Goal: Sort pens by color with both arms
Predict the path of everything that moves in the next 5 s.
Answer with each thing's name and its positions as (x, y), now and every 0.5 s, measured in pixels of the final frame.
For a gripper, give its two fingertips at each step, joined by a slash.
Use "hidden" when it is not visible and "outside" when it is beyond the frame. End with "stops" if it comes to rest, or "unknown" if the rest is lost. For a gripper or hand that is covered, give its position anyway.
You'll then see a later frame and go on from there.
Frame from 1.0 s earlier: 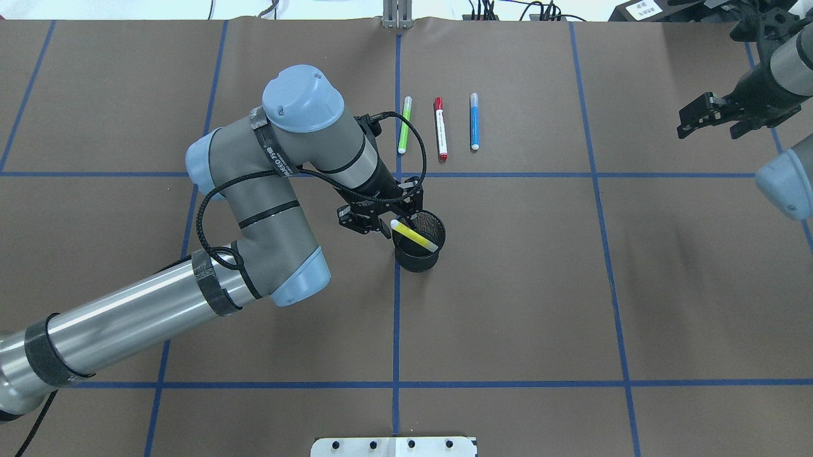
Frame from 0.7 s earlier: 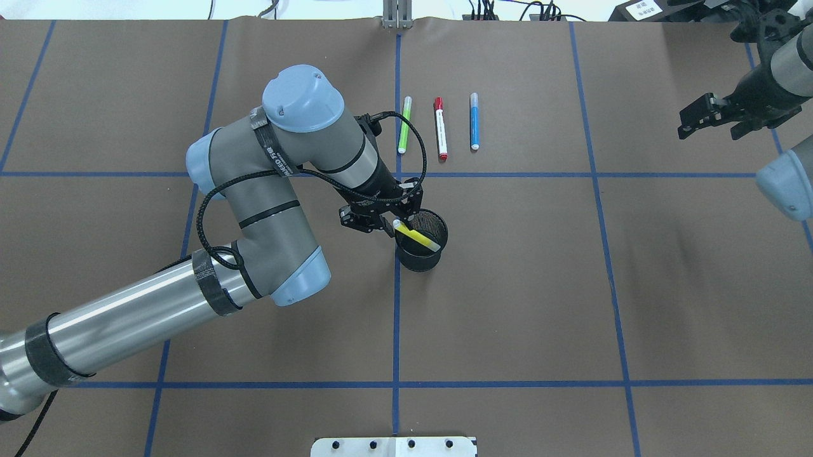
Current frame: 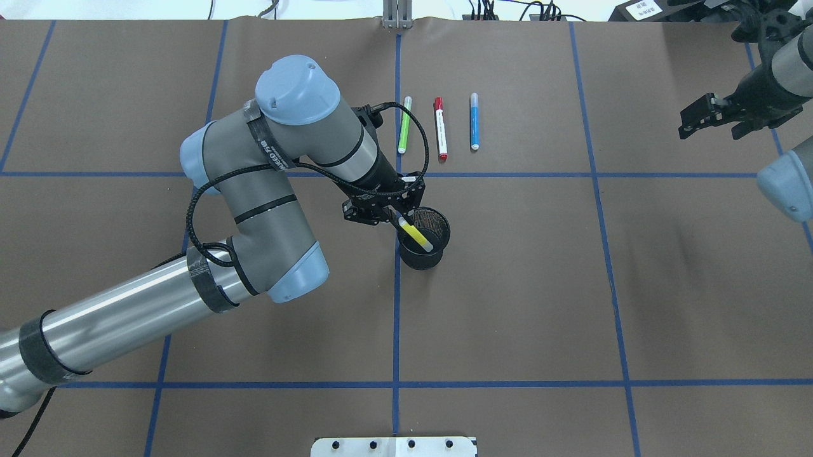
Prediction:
yellow marker pen: (413, 232) (410, 183) (374, 114) (340, 71) hidden (349, 98) (347, 114) (355, 125) stops
robot's left gripper: (400, 221)/(410, 217) (390, 171)/(400, 166) (350, 88)/(361, 82) (336, 77)/(345, 72) (348, 82)/(357, 79) (342, 96)/(350, 92) (341, 111)/(349, 108) (340, 119)/(356, 113) (341, 108)/(376, 99) (242, 84)/(282, 85) (79, 97)/(119, 110)
robot's right gripper: (682, 135)/(732, 135) (683, 134)/(733, 134) (683, 132)/(733, 132) (685, 131)/(736, 130) (685, 131)/(736, 130) (686, 132)/(736, 131) (686, 131)/(736, 131) (686, 131)/(736, 131) (682, 126)/(733, 125) (699, 100)/(750, 101) (740, 116)/(791, 116)

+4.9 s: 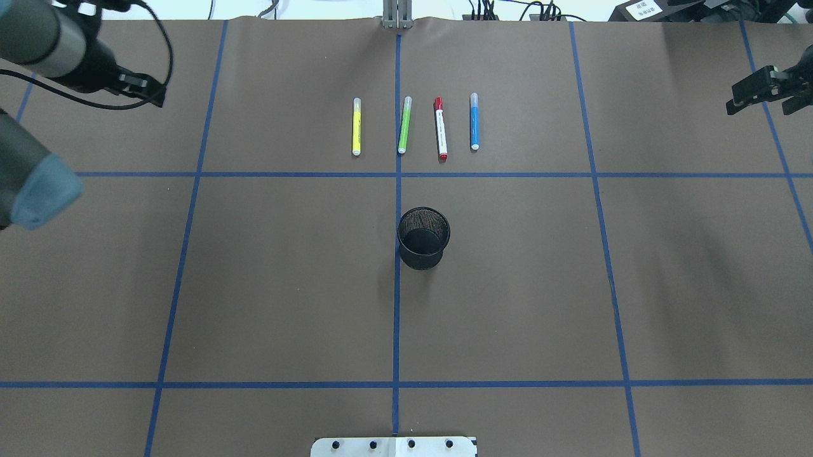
robot's left gripper: (122, 90)/(163, 101) outside/(23, 131) outside outside outside outside outside outside stops
robot's right gripper: (727, 108)/(779, 108) (776, 142)/outside (799, 149)/outside (803, 154)/outside (804, 158)/outside (806, 156)/outside (808, 158)/outside (812, 163)/outside outside stops

